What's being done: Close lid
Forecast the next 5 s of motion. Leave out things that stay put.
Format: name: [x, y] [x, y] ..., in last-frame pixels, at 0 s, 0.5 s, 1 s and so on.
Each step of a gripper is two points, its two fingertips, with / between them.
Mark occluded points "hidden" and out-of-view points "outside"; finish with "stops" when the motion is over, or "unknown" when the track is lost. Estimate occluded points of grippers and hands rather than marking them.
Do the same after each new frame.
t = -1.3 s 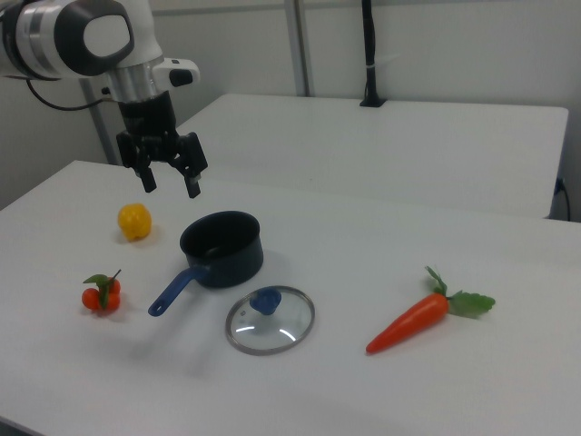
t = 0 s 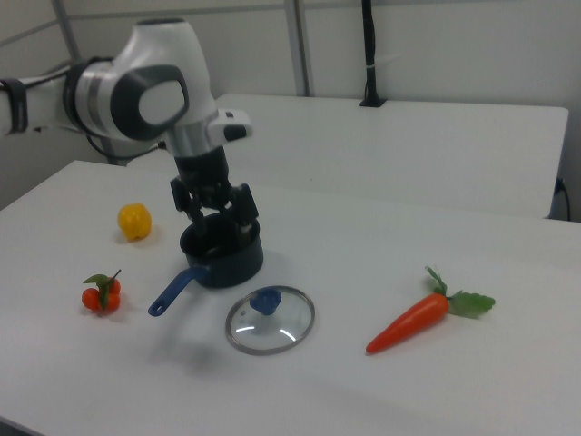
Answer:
glass lid with blue knob: [270, 320] [270, 320] [270, 320] [271, 320] [272, 320] [270, 306] [260, 253] [228, 223] [223, 227] [221, 230] [219, 231]
gripper: [244, 241]/[204, 232] [276, 282]/[235, 274] [290, 301]/[250, 294] [288, 306]/[250, 298] [281, 309]/[256, 303] [280, 300]/[256, 293] [269, 241]/[245, 235] [234, 211]/[211, 206] [225, 222]/[203, 219] stops

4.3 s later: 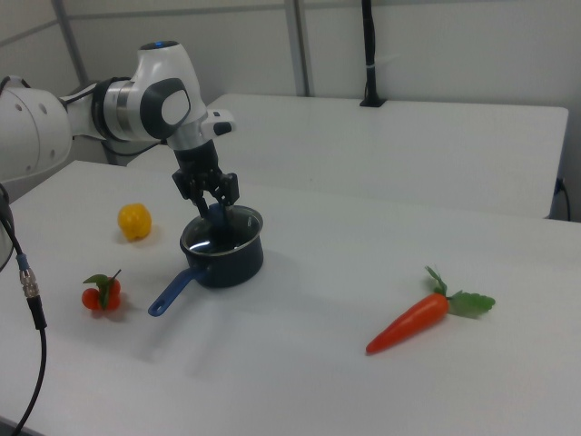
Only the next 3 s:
gripper: [229, 220]/[207, 217] [226, 223]/[204, 220] [225, 223]/[203, 220] [225, 222]/[203, 219] [225, 222]/[204, 219] [228, 219]/[198, 215] [222, 193]/[188, 189]

